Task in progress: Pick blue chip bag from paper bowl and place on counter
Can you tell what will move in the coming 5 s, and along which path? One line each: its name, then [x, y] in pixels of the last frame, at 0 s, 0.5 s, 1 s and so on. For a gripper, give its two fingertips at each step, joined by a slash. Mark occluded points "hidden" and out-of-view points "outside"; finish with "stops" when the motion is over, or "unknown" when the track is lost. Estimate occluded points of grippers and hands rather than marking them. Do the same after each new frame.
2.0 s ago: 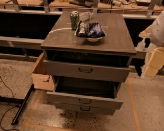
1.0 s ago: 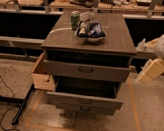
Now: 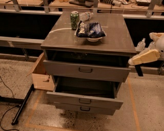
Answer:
robot gripper: [129, 62]/[150, 35] [122, 56]/[144, 31] [116, 49]/[137, 26] [104, 45]/[125, 19] [93, 40]/[112, 12] [87, 40]/[104, 11] [83, 40]/[97, 10] [81, 38]/[92, 14] [79, 36]/[87, 18] [78, 34]/[84, 21] [78, 31]/[82, 22]

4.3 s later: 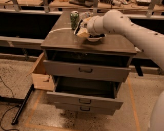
robot gripper: [77, 35]/[84, 20] [78, 32]/[83, 22] [79, 28]/[81, 23] [79, 26]/[80, 24] [80, 26]/[81, 24] [77, 33]/[84, 18] [76, 40]/[89, 12] [75, 41]/[88, 13] [78, 40]/[89, 15] [80, 36]/[90, 18] [81, 31]/[86, 20]

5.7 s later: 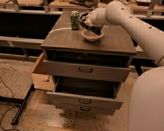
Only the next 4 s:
blue chip bag: [92, 24] [98, 18] [106, 17] [110, 21] [112, 25] [112, 29] [114, 30] [113, 32] [113, 33]
white paper bowl: [93, 34] [93, 34] [93, 34] [93, 34] [93, 34] [93, 34] [93, 34] [89, 35] [89, 35]
robot gripper: [85, 22]/[87, 17] [91, 17]/[93, 11] [98, 15]/[101, 9] [103, 19]/[106, 14] [105, 23]/[107, 18] [105, 26]/[108, 21] [105, 29]/[111, 22] [108, 33]/[117, 24] [112, 35]/[123, 27]

